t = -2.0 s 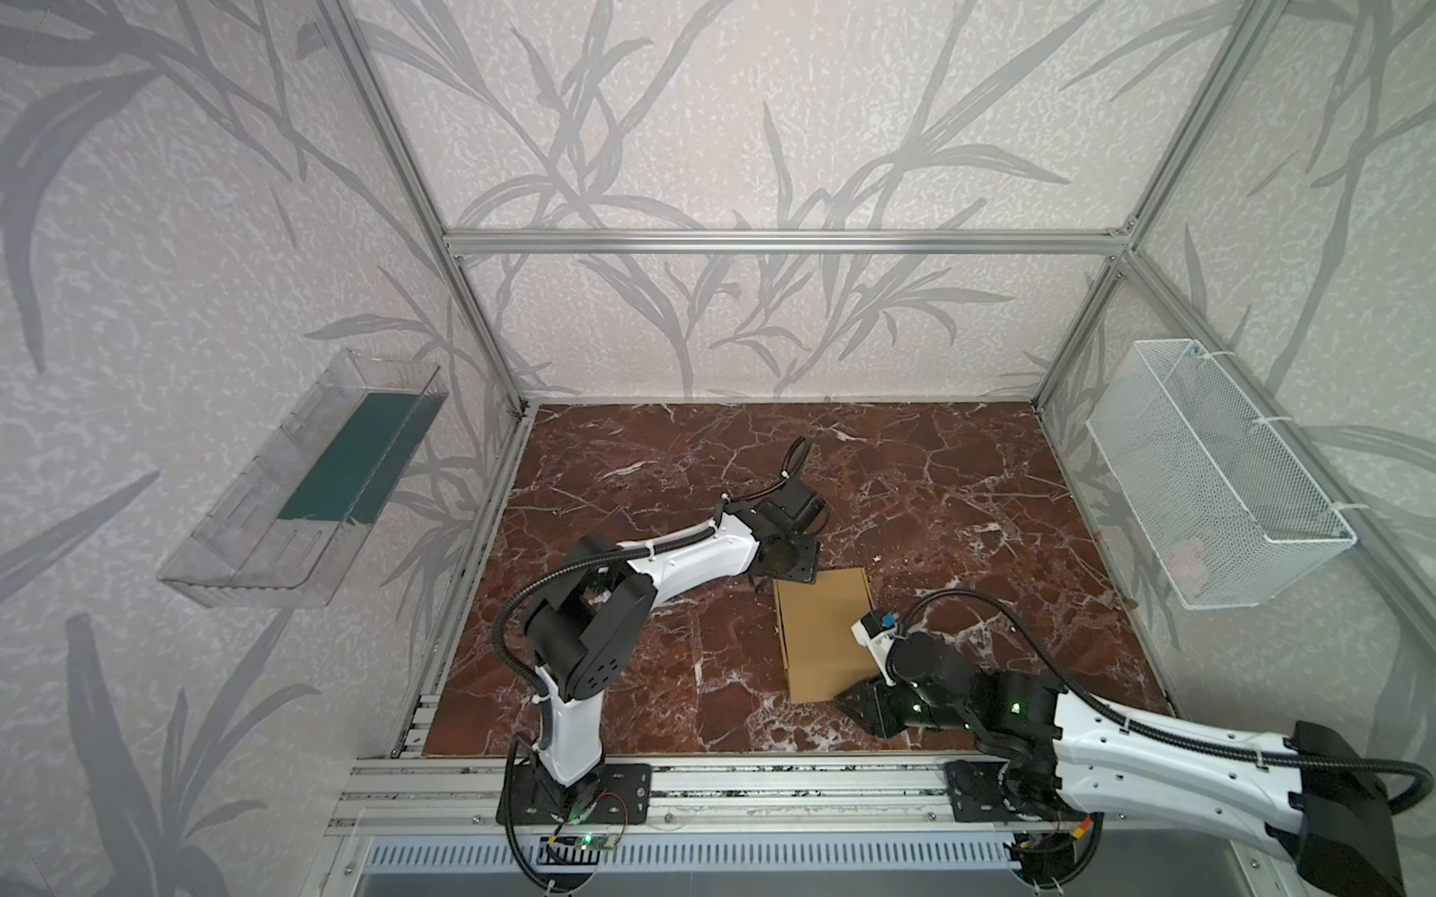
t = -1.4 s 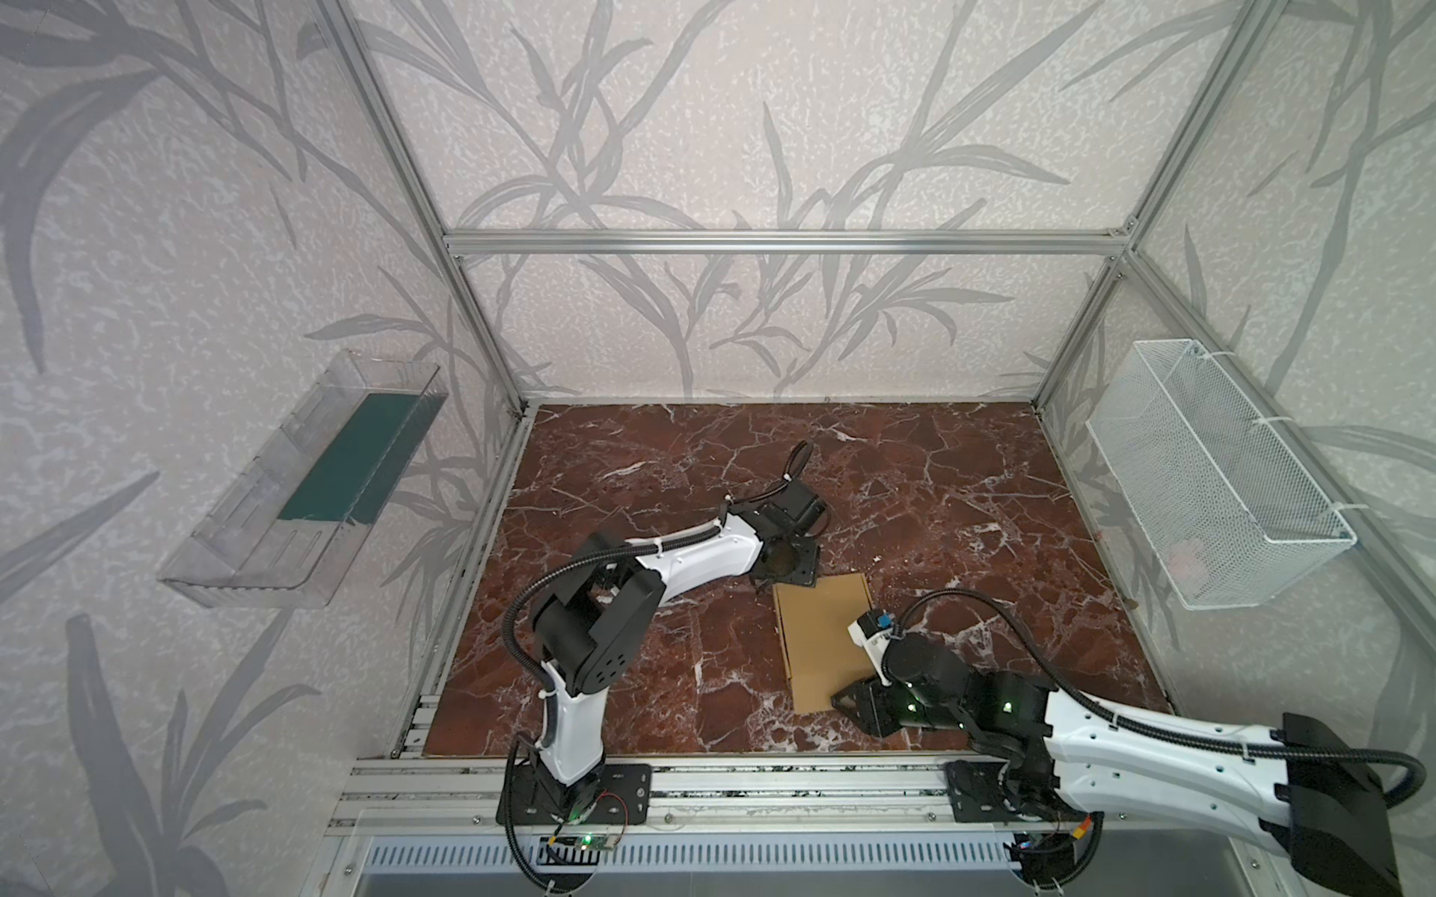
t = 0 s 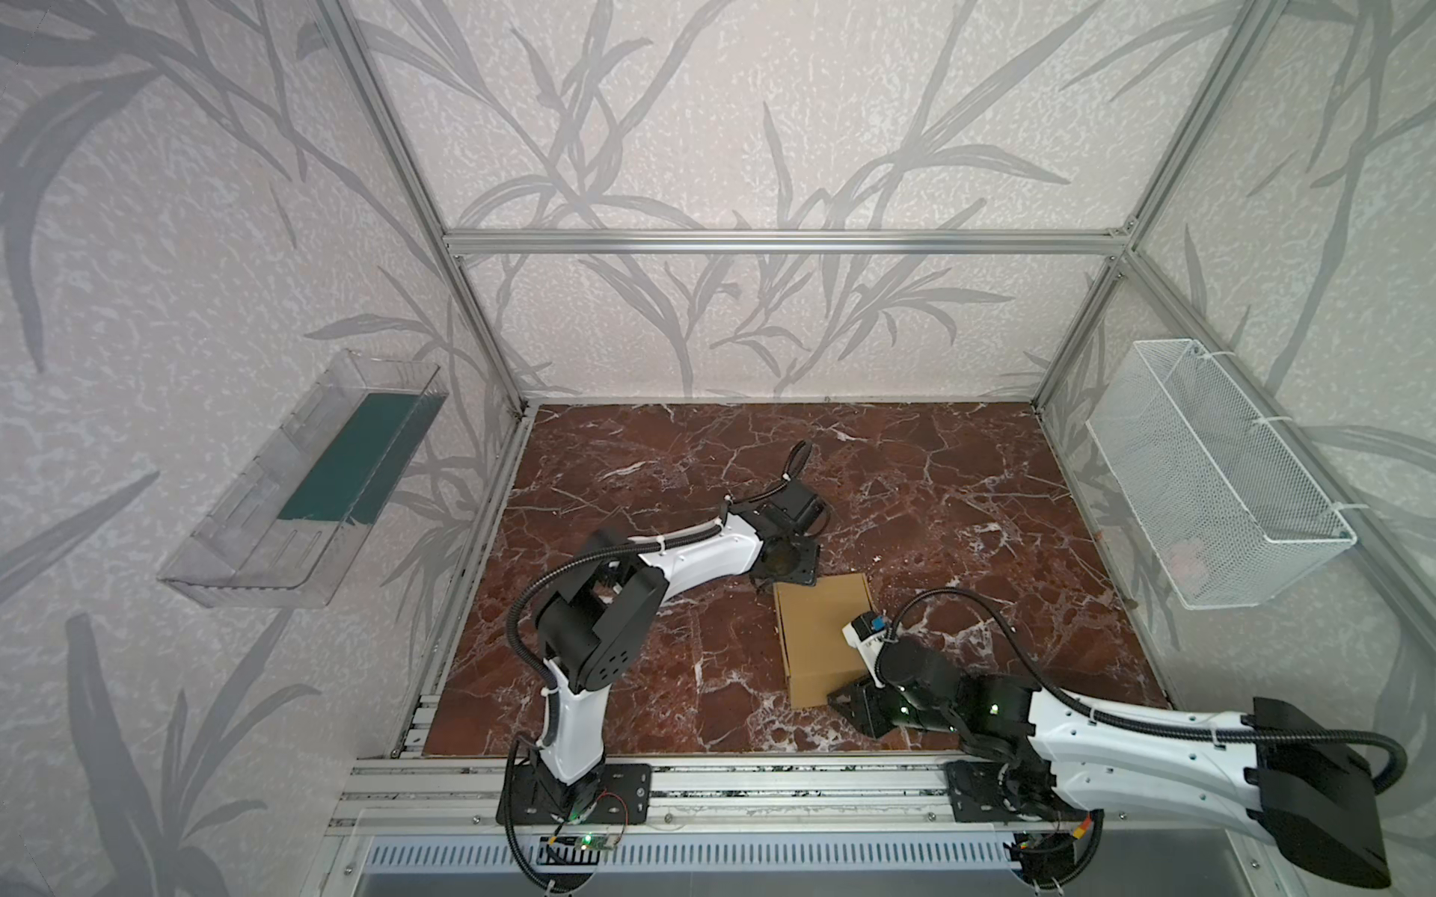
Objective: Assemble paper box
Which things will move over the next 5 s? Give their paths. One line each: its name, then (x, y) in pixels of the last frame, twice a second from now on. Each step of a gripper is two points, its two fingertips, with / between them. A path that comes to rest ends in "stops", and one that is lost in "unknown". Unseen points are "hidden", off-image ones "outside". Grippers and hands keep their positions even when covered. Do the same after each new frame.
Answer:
brown cardboard box: (826, 639) (826, 637) (826, 637) (826, 635) (826, 630) (828, 626) (842, 622) stops
robot's left gripper: (783, 568)/(814, 573) (784, 568)/(815, 572) (784, 567)/(815, 571) (784, 568)/(815, 571) (785, 566)/(815, 570) (785, 564)/(816, 567) (783, 571)/(813, 573) (780, 581)/(811, 585) (782, 581)/(812, 585) (777, 575)/(808, 578) (750, 564)/(799, 566)
robot's right gripper: (829, 698)/(843, 691) (828, 694)/(841, 686) (828, 694)/(841, 686) (826, 692)/(839, 684) (824, 688)/(837, 679) (825, 681)/(838, 672) (860, 671)/(875, 666) (923, 655)/(942, 658) (910, 645)/(927, 649) (891, 628)/(909, 632) (895, 628)/(931, 635)

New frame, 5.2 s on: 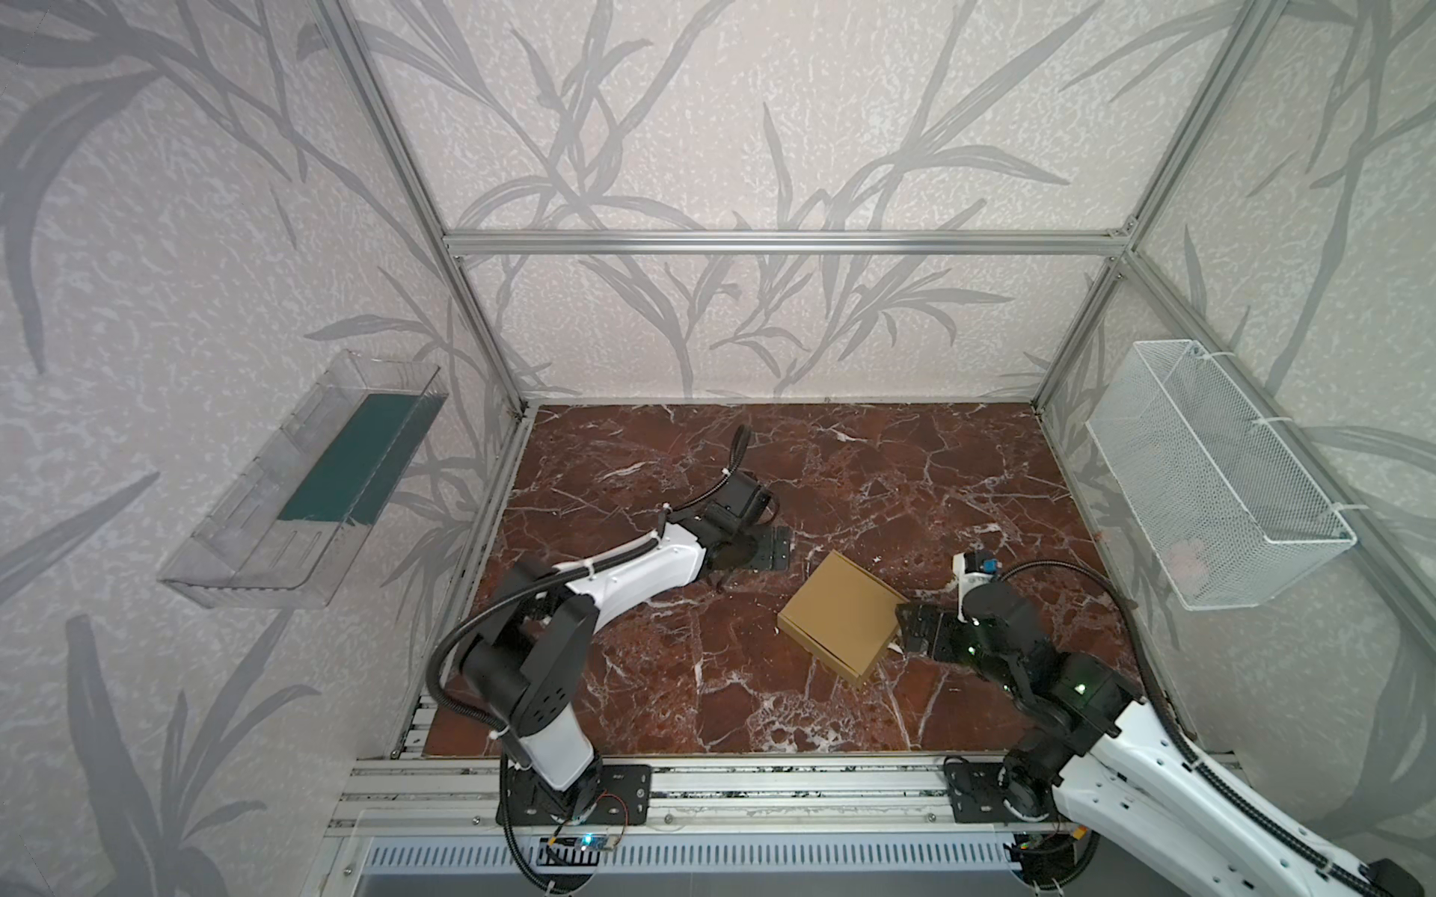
robot's left gripper: (735, 547)/(786, 549) (615, 524)/(675, 519) (533, 544)/(590, 523) (550, 544)/(603, 530) (549, 533)/(602, 519) (550, 533)/(603, 519) (550, 532)/(603, 519) (561, 527)/(615, 518) stops
robot's right gripper: (898, 608)/(949, 614) (944, 551)/(1005, 556) (951, 545)/(1010, 548) (943, 518)/(998, 520) (932, 520)/(986, 519) (932, 519)/(985, 518) (932, 519)/(985, 518) (932, 519)/(985, 518) (932, 518)/(985, 517) (935, 531)/(988, 530) (925, 517)/(978, 513)

